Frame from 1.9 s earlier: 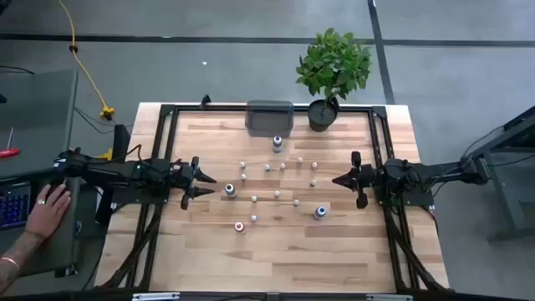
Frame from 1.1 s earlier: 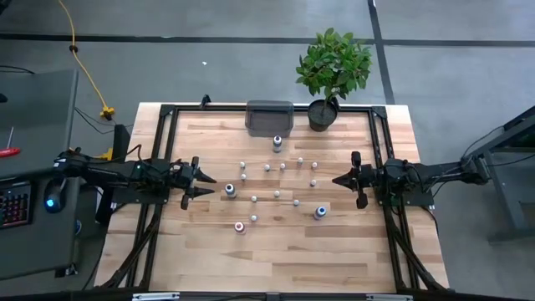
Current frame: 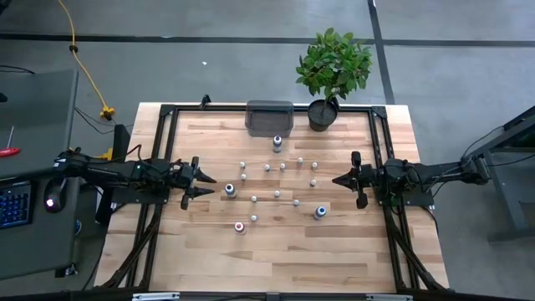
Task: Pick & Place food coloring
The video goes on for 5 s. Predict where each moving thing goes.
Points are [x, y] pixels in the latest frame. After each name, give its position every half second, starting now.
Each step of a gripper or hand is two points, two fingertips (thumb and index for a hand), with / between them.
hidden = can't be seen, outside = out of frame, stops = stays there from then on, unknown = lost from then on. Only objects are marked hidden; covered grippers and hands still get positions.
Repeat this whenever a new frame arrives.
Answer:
robot's right gripper: [331, 181]/[331, 181] [331, 181]/[331, 181] [331, 181]/[331, 181] [331, 181]/[331, 181] [331, 179]/[331, 179] [331, 178]/[331, 178] [334, 173]/[334, 171] [331, 162]/[332, 154] [331, 152]/[337, 147] [325, 164]/[335, 160] [316, 161]/[328, 156]

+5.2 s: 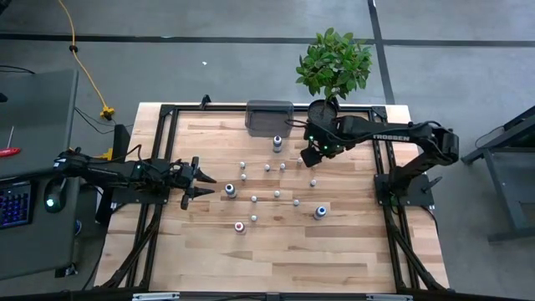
robot's right gripper: [313, 159]/[325, 154] [313, 160]/[325, 154] [310, 166]/[321, 163] [308, 167]/[319, 163] [309, 166]/[320, 162] [311, 166]/[319, 163] [309, 167]/[315, 165] [311, 167]/[315, 165] [312, 164]/[315, 163] [305, 141]/[308, 139] [281, 124]/[283, 122]

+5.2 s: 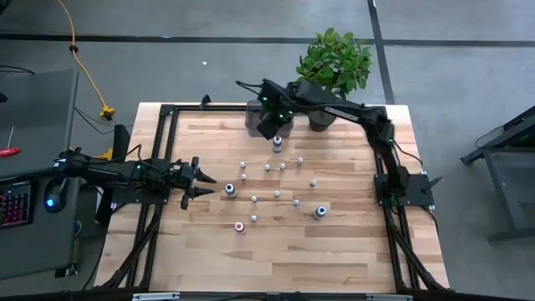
robot's right gripper: [272, 123]/[275, 120] [274, 120]/[277, 117] [280, 114]/[283, 112] [283, 113]/[286, 111] [283, 115]/[286, 113] [284, 116]/[288, 114] [284, 116]/[287, 114] [283, 116]/[287, 115] [283, 116]/[287, 115] [283, 122]/[287, 120] [281, 122]/[287, 119]

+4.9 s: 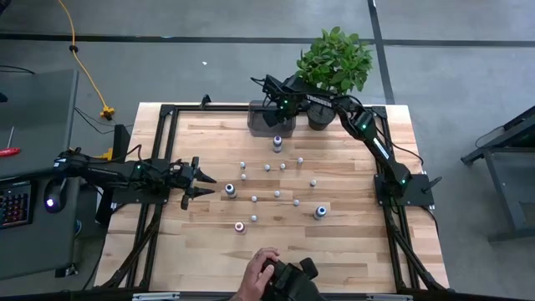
hand on the left: [273, 267]/[278, 259] [272, 272]/[277, 264] [271, 277]/[276, 269] [268, 285]/[272, 277] [256, 299]/[262, 296] outside outside outside outside outside outside
robot's right gripper: [282, 122]/[287, 119] [280, 120]/[288, 117] [279, 116]/[287, 113] [268, 117]/[275, 113] [244, 122]/[249, 115] [261, 139]/[264, 131] [298, 149]/[305, 142] [300, 161]/[309, 158] [300, 158]/[307, 154] stops

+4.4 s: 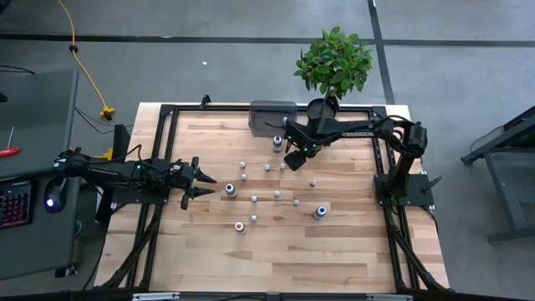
robot's right gripper: [298, 160]/[305, 155] [298, 162]/[304, 156] [298, 158]/[304, 152] [298, 160]/[305, 154] [299, 160]/[305, 155] [299, 161]/[303, 157] [301, 161]/[303, 159] [301, 160]/[303, 158] [300, 156]/[301, 155] [292, 144]/[294, 143] [289, 124]/[291, 122]

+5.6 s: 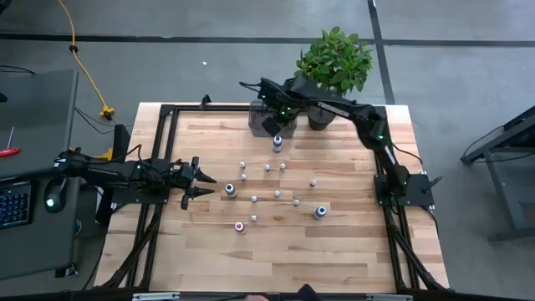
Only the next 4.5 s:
hand on the left: [259, 299]/[267, 299] [260, 299]/[267, 296] [266, 291]/[271, 287] [266, 289]/[272, 284] [267, 288]/[273, 284] [266, 288]/[273, 284] [265, 290]/[272, 285] outside outside outside
robot's right gripper: [282, 121]/[284, 120] [280, 121]/[282, 120] [284, 115]/[287, 115] [286, 127]/[288, 127] [289, 130]/[291, 130] [287, 130]/[293, 127] [284, 120]/[290, 117] [273, 130]/[278, 126] [283, 155]/[288, 149] [310, 163]/[316, 158]

